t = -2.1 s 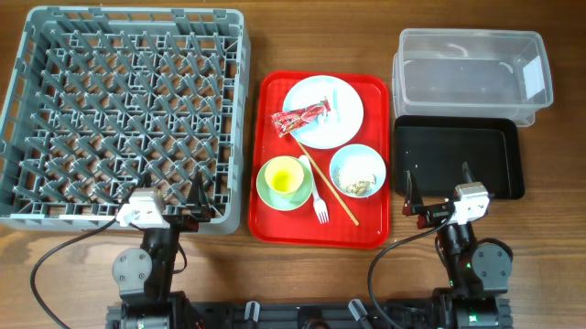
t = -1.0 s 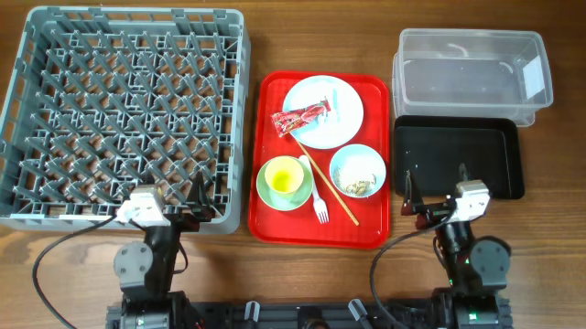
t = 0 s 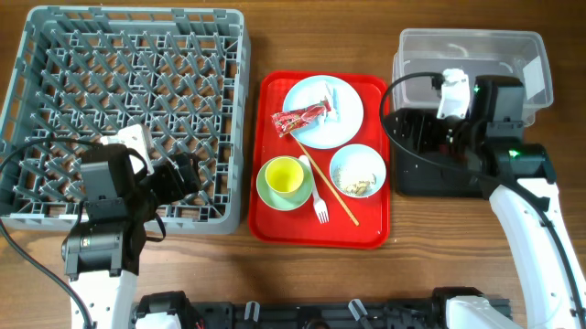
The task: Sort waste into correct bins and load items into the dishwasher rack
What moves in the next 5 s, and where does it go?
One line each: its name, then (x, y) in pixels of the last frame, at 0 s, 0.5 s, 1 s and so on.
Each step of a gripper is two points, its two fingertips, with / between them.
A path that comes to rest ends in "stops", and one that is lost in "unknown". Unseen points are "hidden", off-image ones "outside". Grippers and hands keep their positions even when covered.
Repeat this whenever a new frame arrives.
red wrapper: (300, 118) (300, 118) (300, 118) (305, 118) (335, 102) (392, 75) (437, 66) (411, 76) stops
crumpled white napkin: (328, 104) (328, 104) hidden hidden hidden (306, 71) (300, 69) stops
robot's right gripper: (384, 117)/(424, 115) (337, 106)/(377, 87) (301, 122)/(318, 89) (294, 134)/(308, 106) (315, 112)/(315, 112) (426, 36)/(428, 36) (438, 29)/(482, 44) (377, 36)/(418, 43) (312, 8)/(358, 3) (294, 46)/(334, 48) (293, 66)/(319, 68)

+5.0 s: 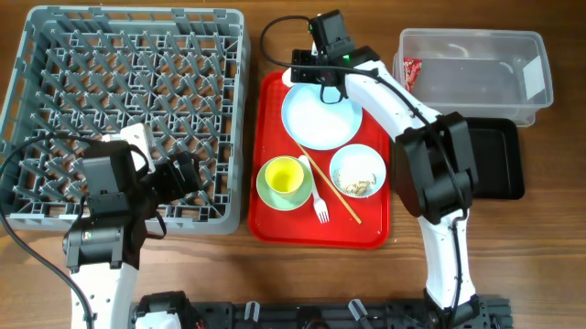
crumpled white napkin: (300, 69) (302, 70) (329, 60) (392, 42) (441, 72) (471, 90) stops
light blue bowl: (357, 171) (357, 171) (357, 171) (357, 171) (357, 171) (357, 171) (357, 171) (358, 172) (372, 169) (410, 141) (418, 140)
rice and food scraps: (357, 178) (357, 178) (357, 178) (357, 178) (357, 178) (357, 178) (357, 178) (358, 179) (372, 176) (411, 147) (424, 148)
robot's right gripper: (293, 66)/(319, 68) (301, 75)/(309, 76) (313, 62)/(313, 62) (414, 42)/(414, 42) (432, 53)/(460, 67) (428, 103)/(457, 115) (341, 156)/(370, 156) (326, 182)/(334, 182) (340, 170)/(340, 170) (388, 127)/(388, 128) (408, 126)/(408, 126)

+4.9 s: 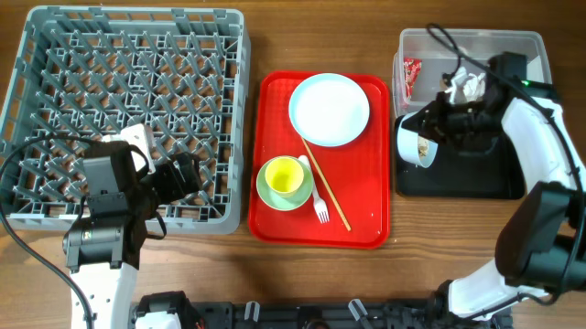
light blue bowl: (418, 141) (419, 139) (433, 136) (451, 132) (425, 144) (408, 125) (440, 111) (471, 102) (487, 93) (445, 121) (402, 83)
rice and food scraps: (424, 145) (424, 160) stops
robot's right gripper: (404, 125)/(404, 125) (421, 128)/(421, 128) (440, 115)/(440, 115) (470, 113)/(470, 113) (418, 128)/(418, 128) (390, 113)/(391, 113) (420, 96)/(420, 96) (491, 86)/(490, 87) (495, 77)/(495, 78) (440, 103)/(440, 103) (376, 80)/(376, 80)

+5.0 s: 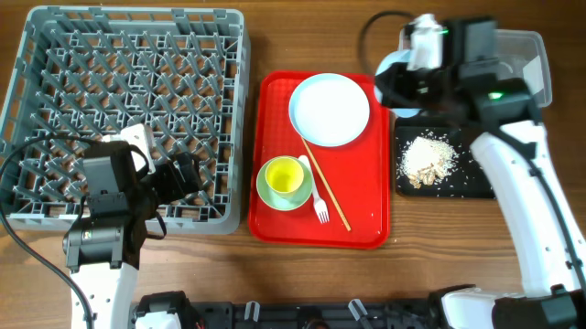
light blue bowl: (402, 83) (339, 115) (335, 117) stops
yellow cup: (284, 176) (284, 176) (284, 176) (284, 176) (285, 177) (289, 178) (289, 178) (287, 155) (315, 102) (294, 111) (287, 113)
robot's left gripper: (151, 172)/(196, 160) (151, 173)/(196, 160) (151, 172)/(196, 160) (151, 172)/(196, 160) (151, 172)/(196, 160) (151, 172)/(196, 160) (151, 172)/(196, 160) (151, 172)/(196, 160) (173, 140)/(212, 132) (222, 110)/(240, 112) (242, 118)/(249, 129)
robot's right gripper: (376, 80)/(376, 80) (322, 109)/(323, 109) (313, 126)/(322, 123) (301, 138)/(314, 134) (300, 175)/(310, 172) (304, 174)/(307, 174) (304, 176)/(305, 176) (303, 150)/(303, 150) (332, 102)/(332, 102) (313, 112)/(313, 112) (310, 114)/(310, 114)

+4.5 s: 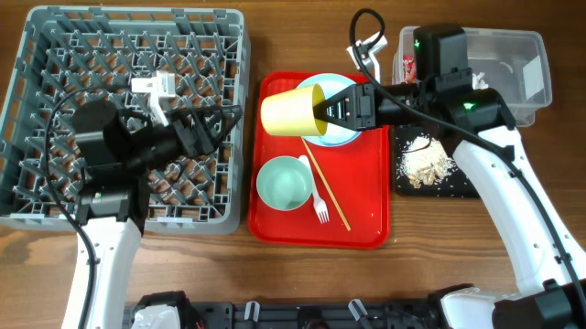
yellow cup: (294, 111) (287, 113) (281, 116) (277, 116) (277, 114) (278, 114) (280, 113) (282, 113) (268, 108) (226, 106) (167, 149)
robot's left gripper: (222, 110)/(240, 112) (242, 118)/(249, 129) (261, 116)/(265, 137) (265, 117)/(268, 136) (264, 112)/(267, 129) (265, 116)/(267, 131) (268, 115)/(270, 131) (271, 117)/(272, 131) (248, 106)/(250, 115) (211, 122)/(224, 118) (148, 167)/(168, 155)
robot's right gripper: (313, 112)/(313, 112) (310, 114)/(310, 114) (303, 119)/(303, 119) (294, 120)/(295, 120) (294, 119)/(294, 120) (295, 118)/(295, 118) (295, 119)/(295, 119) (288, 123)/(290, 124) (304, 105)/(308, 110) (340, 119)/(353, 124) (387, 128)/(409, 131)

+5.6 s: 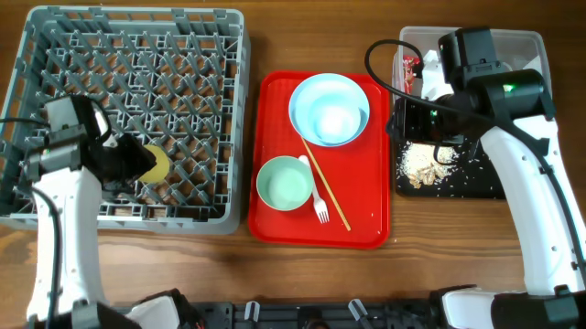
green bowl: (284, 184) (284, 184) (284, 184) (284, 184) (284, 184) (282, 183) (271, 148) (237, 67) (174, 25) (168, 42) (157, 62)
robot's left gripper: (133, 175)/(152, 161) (125, 164)/(163, 137) (246, 144)/(286, 147) (304, 189)/(320, 195) (305, 191)/(313, 193) (305, 191)/(312, 193) (306, 191)/(306, 191) (243, 64)/(243, 64) (184, 27)/(184, 27) (161, 47)/(164, 43) (119, 70)/(122, 48)
robot's right gripper: (387, 128)/(412, 131) (376, 128)/(423, 133) (410, 119)/(456, 139) stops

